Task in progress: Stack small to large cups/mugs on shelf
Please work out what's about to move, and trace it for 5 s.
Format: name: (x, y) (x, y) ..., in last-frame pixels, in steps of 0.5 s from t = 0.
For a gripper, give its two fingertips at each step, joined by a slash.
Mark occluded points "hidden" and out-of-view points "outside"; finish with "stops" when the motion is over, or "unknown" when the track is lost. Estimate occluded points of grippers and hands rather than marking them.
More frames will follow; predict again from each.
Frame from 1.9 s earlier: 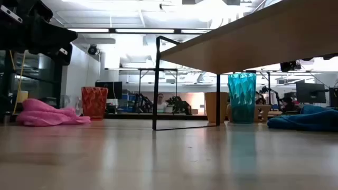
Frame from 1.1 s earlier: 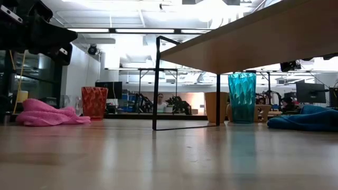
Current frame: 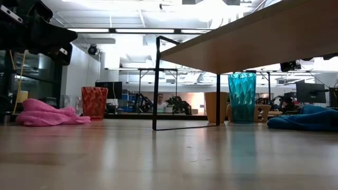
robot's left gripper: (75, 35)/(75, 35) (75, 35)/(75, 35) (75, 35)/(75, 35) (75, 35)/(75, 35) (75, 35)/(75, 35) outside outside outside outside outside outside

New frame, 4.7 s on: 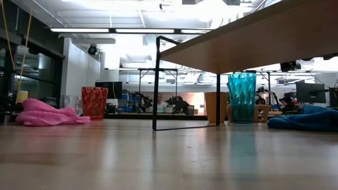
robot's left gripper: outside outside outside outside outside outside (10, 20)/(10, 20) outside outside outside outside

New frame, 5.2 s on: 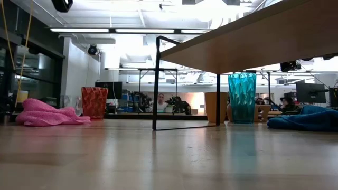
dark green cup: hidden hidden (205, 0) (204, 2) (205, 11) (205, 11) (209, 13) (211, 15) (211, 12) (207, 9) (192, 11)
robot's left gripper: outside outside outside outside (192, 17)/(192, 17) (192, 17)/(192, 17) (200, 27)/(200, 27) (200, 28)/(200, 28) (200, 26)/(200, 26) (191, 14)/(191, 14) (170, 11)/(170, 11)
robot's right gripper: (265, 58)/(265, 58) (265, 58)/(265, 58) (265, 58)/(265, 58) (265, 59)/(265, 59) (265, 60)/(265, 60) (265, 60)/(265, 60) (265, 60)/(265, 60) (264, 59)/(264, 59) (270, 15)/(270, 15) (272, 5)/(272, 5) (264, 5)/(264, 5)

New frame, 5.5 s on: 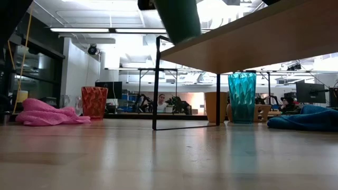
dark green cup: (177, 12) (179, 14) (183, 14) (186, 14) stops
robot's left gripper: (165, 11)/(165, 11) (167, 15)/(167, 15) (172, 15)/(174, 11) (173, 15)/(176, 9) (173, 16)/(178, 5) (174, 3)/outside outside outside outside outside outside
robot's right gripper: (262, 9)/(261, 9) (262, 9)/(261, 9) (262, 9)/(261, 9) (262, 9)/(261, 9) (262, 9)/(261, 9) (262, 8)/(262, 8) (262, 8)/(262, 8) (261, 9)/(261, 9) (260, 11)/(260, 12) outside outside

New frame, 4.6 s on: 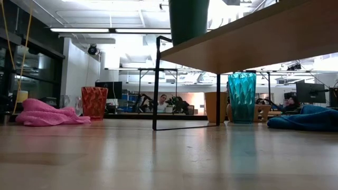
translucent teal tumbler: (242, 98) (242, 98) (242, 98) (242, 98) (242, 98) (242, 98) (242, 98) (242, 98) (247, 90) hidden hidden
robot's right gripper: outside outside outside outside (247, 38)/(254, 42) (246, 75)/(259, 77) (248, 91)/(261, 91) (253, 94)/(256, 94) (256, 90)/(256, 90) (266, 64)/(266, 64) (236, 13)/(237, 13)

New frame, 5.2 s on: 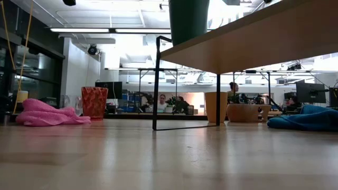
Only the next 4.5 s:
translucent teal tumbler: hidden hidden hidden (269, 16) (245, 16) (240, 16) (236, 17) stops
robot's right gripper: outside outside outside outside (249, 9)/(249, 9) (240, 25)/(240, 25) (235, 24)/(235, 24) (231, 19)/(232, 24) (229, 15)/(230, 22) (231, 7)/(232, 16)

